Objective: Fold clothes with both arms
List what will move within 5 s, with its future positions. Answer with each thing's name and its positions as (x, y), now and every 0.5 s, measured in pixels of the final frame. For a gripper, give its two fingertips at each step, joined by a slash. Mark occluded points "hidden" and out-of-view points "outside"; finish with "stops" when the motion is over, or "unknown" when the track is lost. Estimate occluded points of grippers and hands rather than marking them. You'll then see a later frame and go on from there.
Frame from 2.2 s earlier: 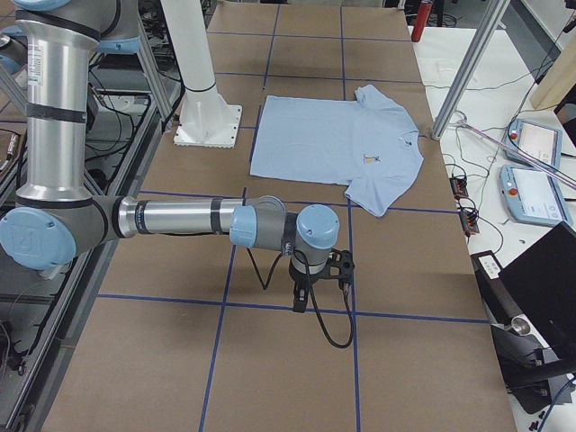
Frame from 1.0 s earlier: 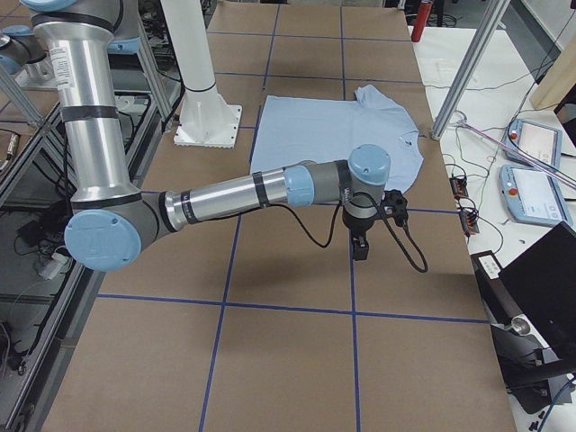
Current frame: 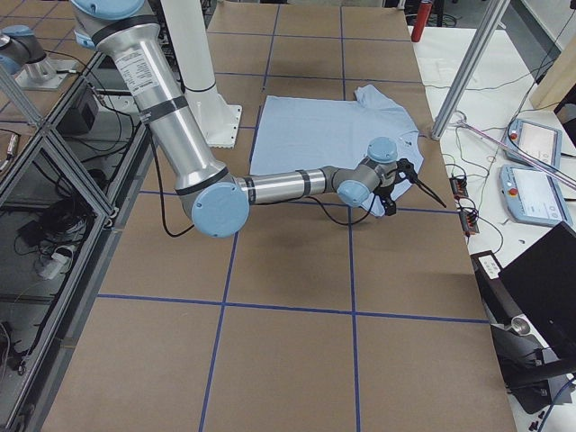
robot's right gripper: (376, 195)/(387, 214) (377, 199)/(387, 218) (375, 204)/(384, 221) (377, 205)/(384, 220) (380, 210)/(381, 212) (377, 197)/(377, 197) (372, 160)/(372, 160) (376, 141)/(376, 142) (382, 135)/(386, 148) (394, 151)/(399, 166) (404, 162)/(410, 175)

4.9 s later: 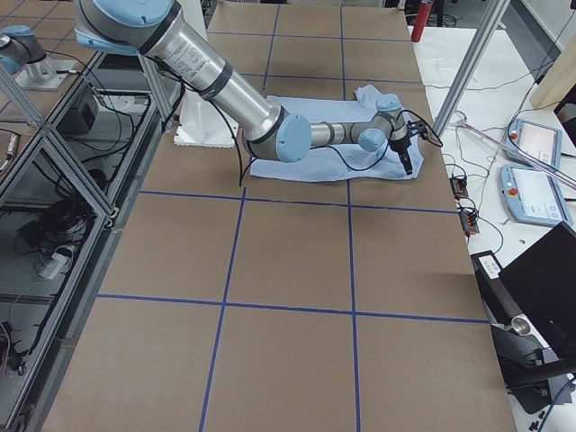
robot's left gripper: outside outside outside outside (359, 6)/(355, 14) (363, 45)/(363, 53) (374, 71)/(377, 79) (374, 82)/(377, 91) (377, 86)/(379, 93) stops
robot's right gripper: (403, 160)/(409, 174) (408, 171)/(411, 176) (416, 184)/(416, 184) (416, 182)/(418, 185) (414, 161)/(424, 175) (392, 146)/(400, 164) (375, 134)/(382, 152) (371, 133)/(378, 151) stops

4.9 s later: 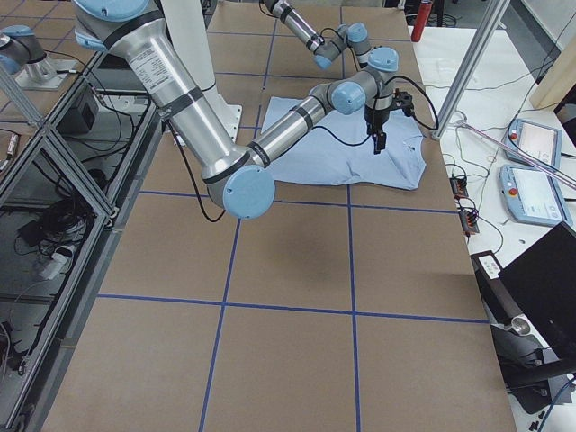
robot's left gripper: (375, 90)/(377, 94) (374, 92)/(375, 92) (377, 92)/(377, 92) (379, 112)/(379, 112) (380, 119)/(380, 119) (383, 120)/(383, 120) (385, 120)/(385, 120) (384, 123)/(384, 123) (379, 128)/(379, 128) (378, 128)/(379, 129) (374, 119)/(379, 126)

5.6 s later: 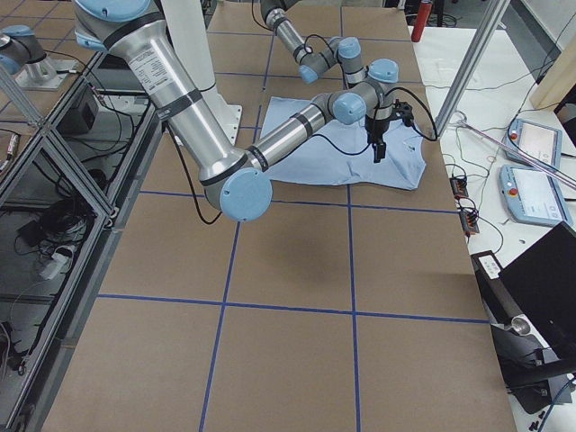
robot's left gripper: (362, 112)/(367, 121) (361, 117)/(366, 128) (364, 118)/(368, 127) (361, 123)/(363, 129) (360, 124)/(362, 129) (361, 126)/(361, 126) (361, 124)/(361, 125) stops

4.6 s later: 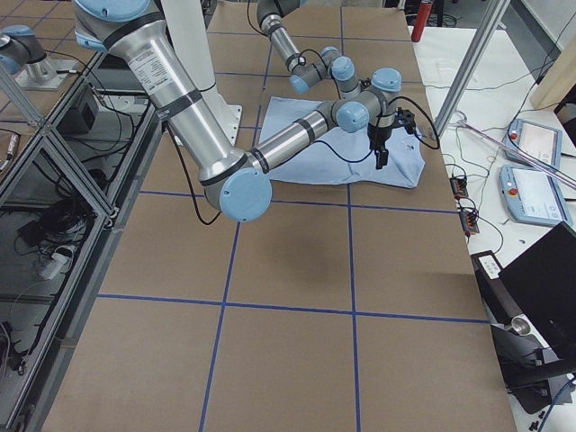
robot's left gripper: (362, 120)/(363, 125) (363, 122)/(363, 122) (363, 122)/(363, 122) (361, 119)/(362, 119) (359, 116)/(359, 116) (352, 117)/(352, 118) (349, 118)/(349, 118) (347, 111)/(347, 114) (345, 88)/(341, 101) (331, 70)/(326, 82) (318, 61)/(312, 70)
robot's right gripper: (372, 150)/(378, 168) (372, 150)/(378, 169) (372, 151)/(379, 169) (373, 151)/(379, 169) (373, 151)/(379, 169) (373, 151)/(379, 169) (373, 151)/(379, 169) (372, 151)/(378, 169) (372, 150)/(377, 169) (348, 146)/(350, 166) (297, 143)/(295, 163)

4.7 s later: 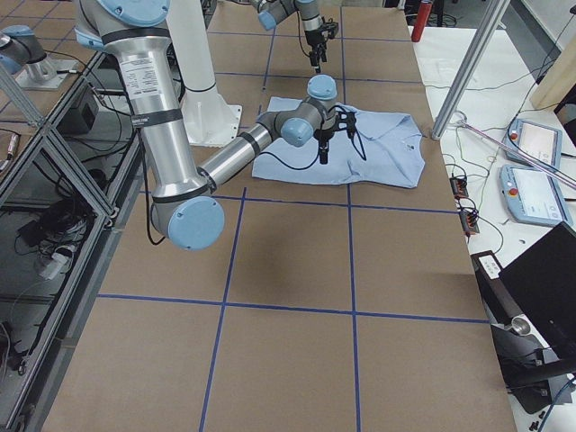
robot's left gripper: (324, 64)/(318, 74) (315, 60)/(310, 69) (313, 61)/(310, 70) (313, 62)/(309, 71) (313, 63)/(309, 72) (313, 63)/(309, 72) (313, 65)/(309, 74) (295, 78)/(293, 86) (275, 89)/(276, 98) (274, 95)/(275, 105) (274, 95)/(275, 104)
robot's right gripper: (325, 143)/(325, 163) (275, 146)/(272, 164) (256, 154)/(252, 170) (254, 162)/(251, 178) (254, 168)/(251, 183) (253, 172)/(253, 175) (254, 172)/(254, 172) (256, 170)/(256, 170) (257, 165)/(257, 165) stops

